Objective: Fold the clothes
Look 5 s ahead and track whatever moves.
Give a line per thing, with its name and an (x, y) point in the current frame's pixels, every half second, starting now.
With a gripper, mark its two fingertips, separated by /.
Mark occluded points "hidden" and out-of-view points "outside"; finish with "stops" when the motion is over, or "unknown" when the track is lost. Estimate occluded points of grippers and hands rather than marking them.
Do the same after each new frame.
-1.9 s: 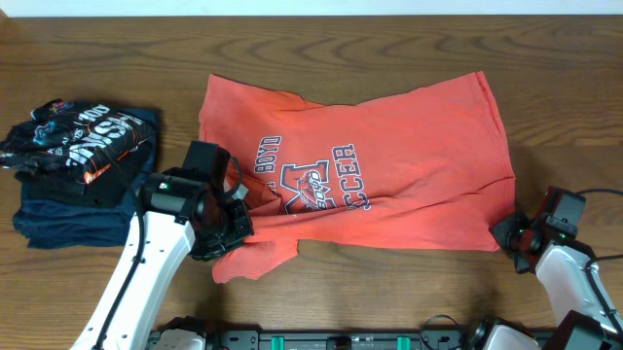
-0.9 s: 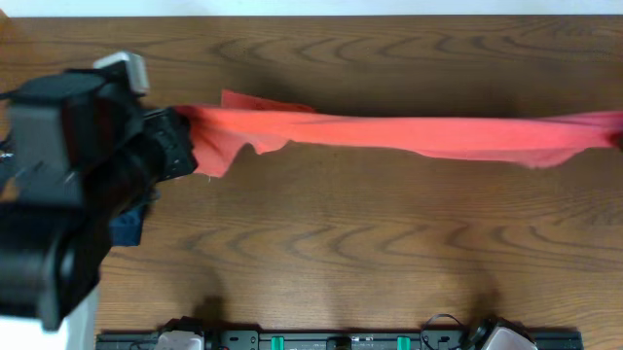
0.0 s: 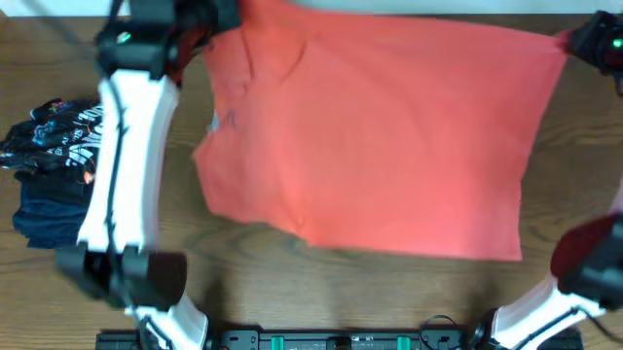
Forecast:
red printed T-shirt: (375, 131) (370, 45) (386, 76) (394, 131) (391, 148) (393, 139) (395, 133) stops
robot's left gripper: outside outside (254, 126)/(255, 126) (258, 236)/(259, 236) (258, 235)/(259, 235) (264, 179)/(265, 178) (272, 167)/(273, 166) (275, 136)/(279, 134) (256, 167)/(268, 162) (220, 187)/(243, 171) (224, 184)/(244, 169)
robot's right gripper: (575, 33)/(575, 33) outside (586, 132)/(586, 132) (562, 208)/(562, 208) (564, 210)/(564, 210) (564, 196)/(564, 196) (565, 192)/(565, 192) (570, 182)/(570, 182) stops

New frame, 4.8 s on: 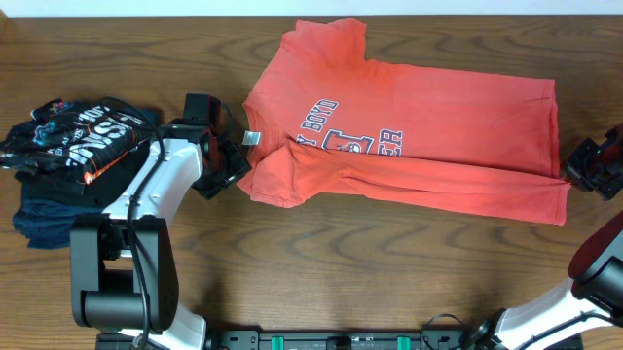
robot's left gripper: (222, 184)/(243, 169) (227, 186)/(247, 172) (243, 183)/(244, 183) (213, 180)/(214, 179) (201, 184)/(209, 179) (213, 174)/(235, 163) (250, 171)/(276, 164) (263, 167)/(264, 167) (267, 120)/(268, 120) (255, 110)/(255, 110) (252, 114)/(253, 114)
robot's right gripper: (571, 180)/(571, 180) (571, 180)/(571, 180) (571, 181)/(571, 181) (570, 180)/(570, 180) (569, 180)/(569, 180) (569, 180)/(569, 180) (569, 180)/(569, 180) (569, 180)/(569, 180) (570, 180)/(570, 180) (575, 170)/(575, 170) (569, 152)/(569, 152)

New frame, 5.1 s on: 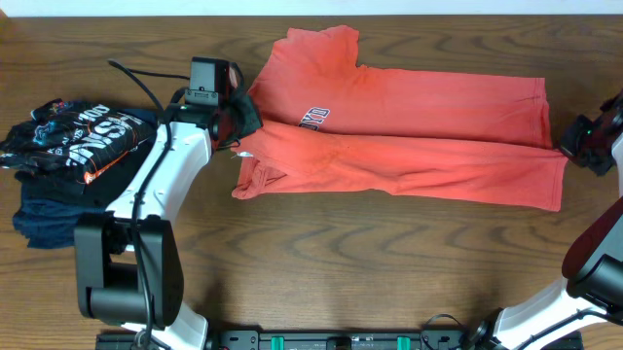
robot's left gripper: (250, 120)/(251, 120) (248, 127)/(249, 126) (248, 132)/(248, 132) stops
robot's right gripper: (569, 150)/(569, 150) (563, 145)/(566, 146) (553, 148)/(561, 154) (539, 128)/(550, 136) (549, 154)/(556, 160) (533, 167)/(539, 172) (518, 169)/(525, 174) (520, 170)/(523, 172) (515, 169)/(519, 173) (510, 169)/(517, 177) (510, 165)/(513, 169)

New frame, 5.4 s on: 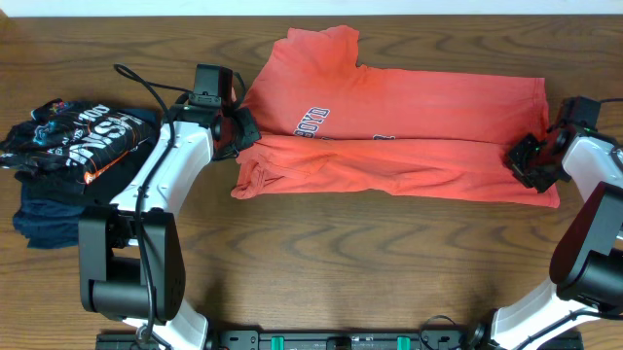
robot's left gripper: (247, 136)/(248, 136) (247, 136)/(248, 136) (247, 136)/(248, 136) (247, 135)/(248, 134) (247, 135)/(248, 135) (248, 134)/(249, 133) (260, 132)/(281, 123) (249, 178)/(266, 172) (244, 193)/(256, 190) (236, 189)/(237, 189) (228, 191)/(228, 191)
robot's right gripper: (506, 165)/(513, 173) (507, 173)/(507, 173) (511, 159)/(511, 159) (509, 156)/(511, 161) (546, 155)/(547, 157) (535, 170)/(537, 172) stops

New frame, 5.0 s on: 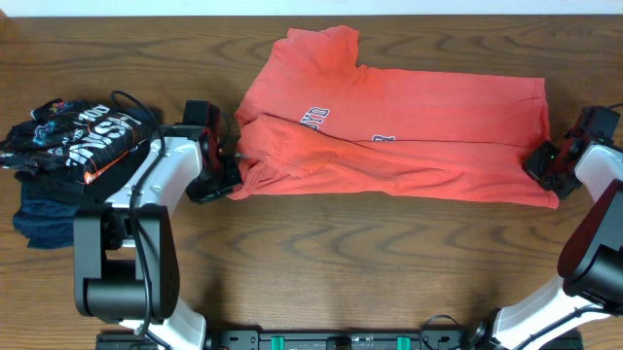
red printed T-shirt: (388, 128) (388, 128) (388, 128) (388, 128) (388, 128) (388, 128) (388, 128) (388, 128) (388, 131) (378, 151) (375, 170)
robot's left gripper: (228, 191)/(228, 191) (243, 190)/(258, 187) (242, 193)/(257, 191) (240, 192)/(255, 190) (247, 189)/(248, 189) (243, 196)/(250, 195) (242, 189)/(260, 188) (251, 187)/(253, 187) (219, 174)/(220, 174) (215, 217)/(216, 217) (207, 242)/(208, 242)
robot's right gripper: (534, 174)/(536, 176) (534, 174)/(536, 176) (534, 174)/(536, 176) (534, 174)/(536, 176) (534, 174)/(536, 176) (534, 174)/(536, 176) (534, 175)/(536, 177) (534, 175)/(536, 177) (534, 175)/(536, 177) (533, 182)/(535, 184) (540, 209)/(540, 209)

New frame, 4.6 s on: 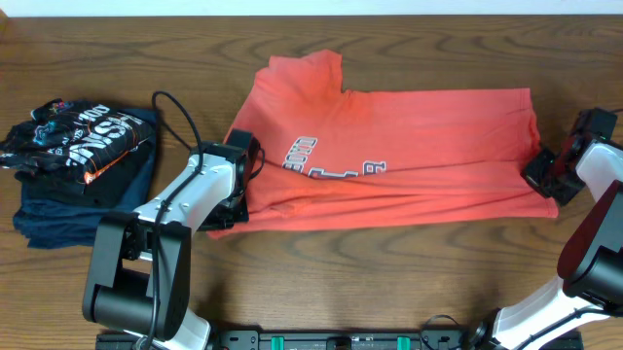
red printed T-shirt: (376, 156) (375, 173) (368, 176) stops
robot's left gripper: (212, 228)/(213, 228) (206, 238)/(207, 238) (201, 174)/(238, 164) (226, 97)/(258, 89) (239, 84)/(268, 77) (260, 84)/(263, 83) (265, 105)/(265, 105) stops
robot's right gripper: (534, 188)/(534, 188) (543, 207)/(543, 207) (544, 146)/(562, 161) (522, 143)/(541, 156) (521, 144)/(540, 157) (521, 144)/(540, 157) (527, 127)/(547, 140) (511, 107)/(535, 118) (511, 116)/(533, 126) (525, 121)/(525, 121) (529, 109)/(548, 118)

